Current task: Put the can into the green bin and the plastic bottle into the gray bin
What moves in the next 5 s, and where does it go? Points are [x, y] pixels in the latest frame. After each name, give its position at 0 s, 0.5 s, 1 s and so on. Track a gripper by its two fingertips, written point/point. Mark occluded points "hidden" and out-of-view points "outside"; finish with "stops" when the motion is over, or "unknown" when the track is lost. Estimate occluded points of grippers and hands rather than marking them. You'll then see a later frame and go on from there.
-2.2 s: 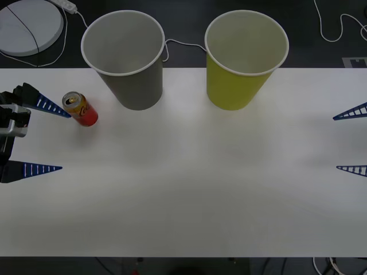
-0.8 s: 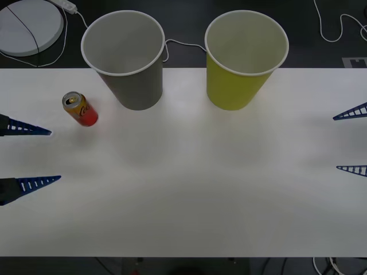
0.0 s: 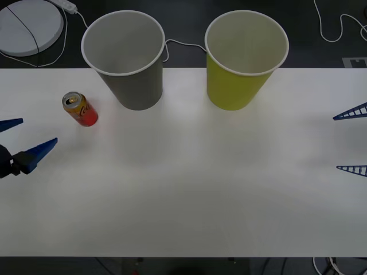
red and gold Coca-Cola can: [80, 109] [80, 109] [80, 109] [80, 109] [80, 109] [80, 109] [80, 109] [80, 109] [79, 107] [76, 107] [65, 112]
robot's left gripper: [56, 141]/[25, 122] [61, 138]/[23, 126] [72, 139]/[33, 129] [83, 138]/[49, 130] [87, 130]/[54, 123] [91, 124]/[58, 118] [96, 115]/[64, 110] [100, 109]/[69, 104] [92, 107]/[80, 105] [89, 107]/[81, 106] [78, 115]/[71, 113]

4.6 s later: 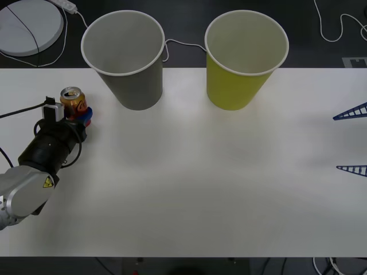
red and gold Coca-Cola can: [76, 107] [62, 113] [44, 115] [33, 118] [42, 102] [72, 82] [111, 55] [157, 31] [202, 14] [236, 3] [254, 2]
robot's left gripper: [87, 108]/[80, 107] [76, 116]/[68, 114] [57, 121]/[50, 117] [44, 127]/[39, 121] [42, 117]/[39, 108] [79, 98]/[76, 89] [120, 74]/[116, 65] [160, 40]/[156, 32] [203, 31]/[198, 23] [242, 13]/[236, 5] [258, 8]/[251, 1]

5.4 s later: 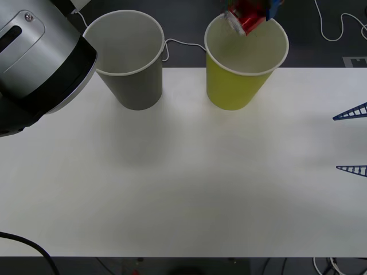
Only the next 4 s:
red and gold Coca-Cola can: [256, 6] [236, 60] [239, 74] hidden hidden hidden hidden hidden hidden
robot's left gripper: [265, 13]/outside [276, 21]/outside [242, 19]/outside [180, 44]/[163, 9] [133, 57]/[121, 17] [97, 80]/[91, 36] [75, 122]/[76, 78] [64, 151]/[70, 106] [54, 167]/[64, 121]

